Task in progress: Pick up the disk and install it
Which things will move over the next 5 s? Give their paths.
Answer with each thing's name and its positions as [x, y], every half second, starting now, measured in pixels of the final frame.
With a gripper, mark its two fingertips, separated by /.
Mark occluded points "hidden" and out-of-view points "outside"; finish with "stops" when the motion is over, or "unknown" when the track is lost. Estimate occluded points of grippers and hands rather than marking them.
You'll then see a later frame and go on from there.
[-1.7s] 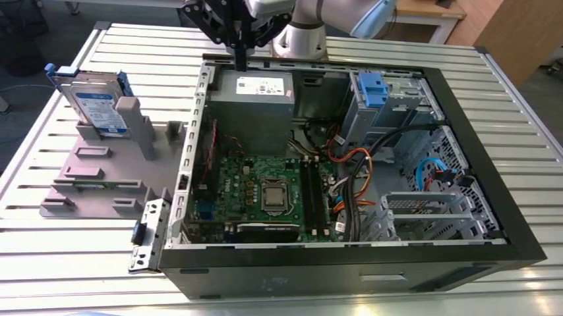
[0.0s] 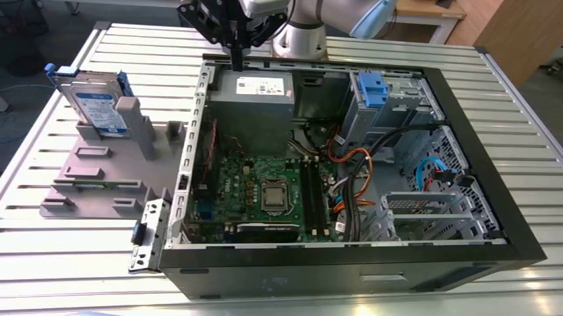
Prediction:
black robot gripper: [235, 71]/[239, 71] [231, 71]/[235, 71] [227, 70]/[231, 70] [223, 70]/[228, 70] [222, 70]/[227, 70] [222, 70]/[226, 70] [221, 70]/[225, 70] [220, 70]/[224, 70] [218, 70]/[222, 70] stops

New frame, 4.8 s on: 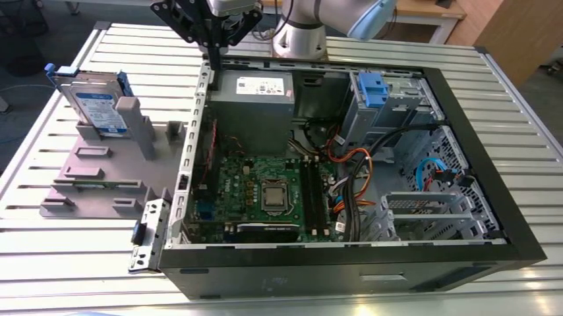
black robot gripper: [214, 70]/[218, 70] [213, 70]/[217, 70] [212, 70]/[217, 70] [211, 70]/[216, 70] [209, 70]/[213, 70] [208, 70]/[212, 70] [207, 70]/[212, 70] [206, 70]/[211, 70] [205, 69]/[210, 69] stops

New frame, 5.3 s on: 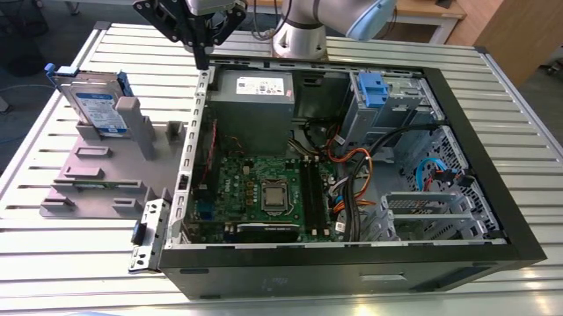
black robot gripper: [201, 69]/[205, 69] [197, 69]/[201, 69] [194, 69]/[198, 69] [190, 69]/[194, 69] [186, 69]/[191, 69] stops

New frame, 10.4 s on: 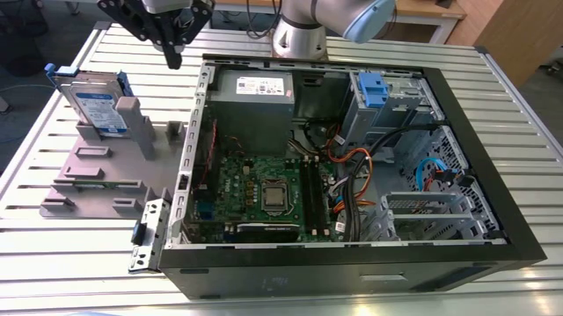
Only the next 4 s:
black robot gripper: [172, 68]/[177, 68] [171, 68]/[176, 68] [170, 68]/[174, 68] [169, 68]/[173, 68] [168, 68]/[173, 68] [167, 68]/[172, 68] [165, 68]/[170, 68] [163, 68]/[168, 68] [161, 68]/[165, 68]

